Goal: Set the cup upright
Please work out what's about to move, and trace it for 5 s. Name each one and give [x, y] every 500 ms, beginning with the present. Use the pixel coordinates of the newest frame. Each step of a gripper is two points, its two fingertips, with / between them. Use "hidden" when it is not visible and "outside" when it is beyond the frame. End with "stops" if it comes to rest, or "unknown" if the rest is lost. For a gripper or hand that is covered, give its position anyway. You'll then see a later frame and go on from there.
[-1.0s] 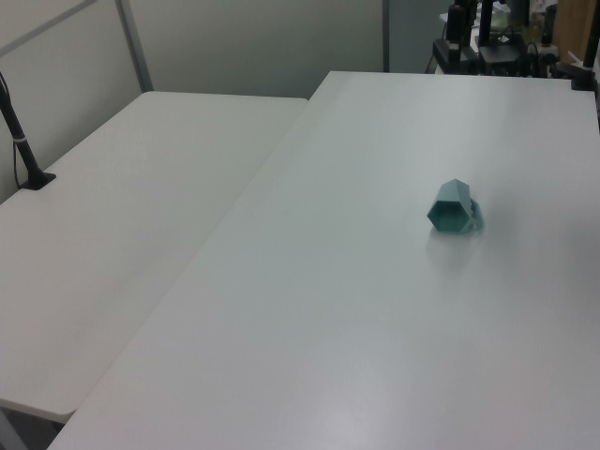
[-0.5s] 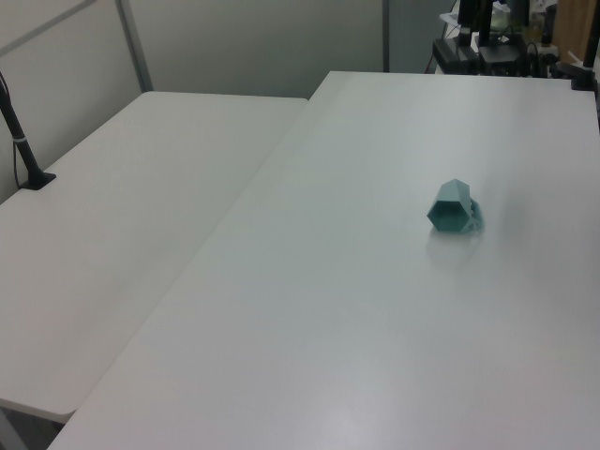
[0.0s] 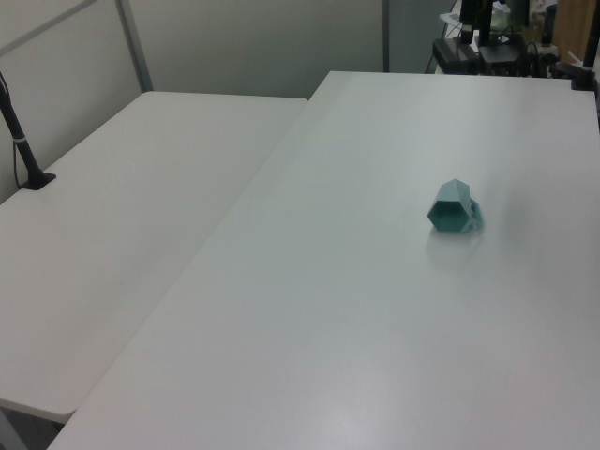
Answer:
gripper: [474, 27]/[466, 41] [475, 35]/[469, 49] [468, 45]/[458, 68] [457, 66]/[444, 96] [448, 135]/[439, 172] [448, 176]/[439, 217] [449, 181]/[440, 222] [448, 178]/[440, 220] [451, 186]/[446, 228] [448, 189]/[445, 211] [451, 191]/[450, 197]

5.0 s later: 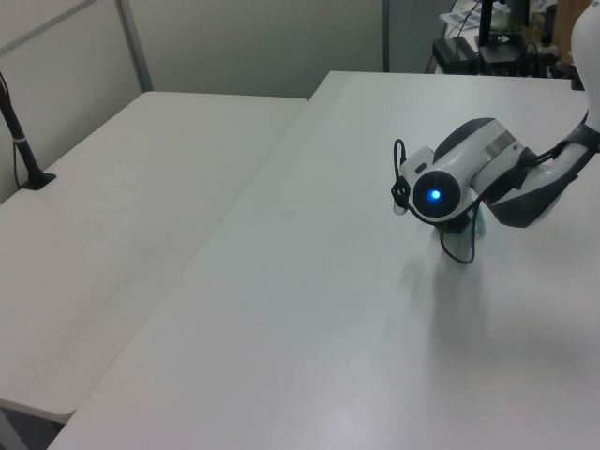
teal hexagonal cup: [457, 208] [458, 210] [455, 207] [443, 203] [431, 194] [413, 189] [402, 180] [395, 193] [393, 199] [388, 203] [385, 205]
gripper: [451, 191]/[450, 197] [451, 196]/[451, 197] [450, 194]/[450, 194] [440, 187]/[440, 187] [432, 176]/[432, 176] [419, 179]/[419, 179] [409, 168]/[409, 168] [405, 187]/[405, 187] [403, 191]/[403, 191] [410, 191]/[402, 193] [420, 182]/[397, 188]

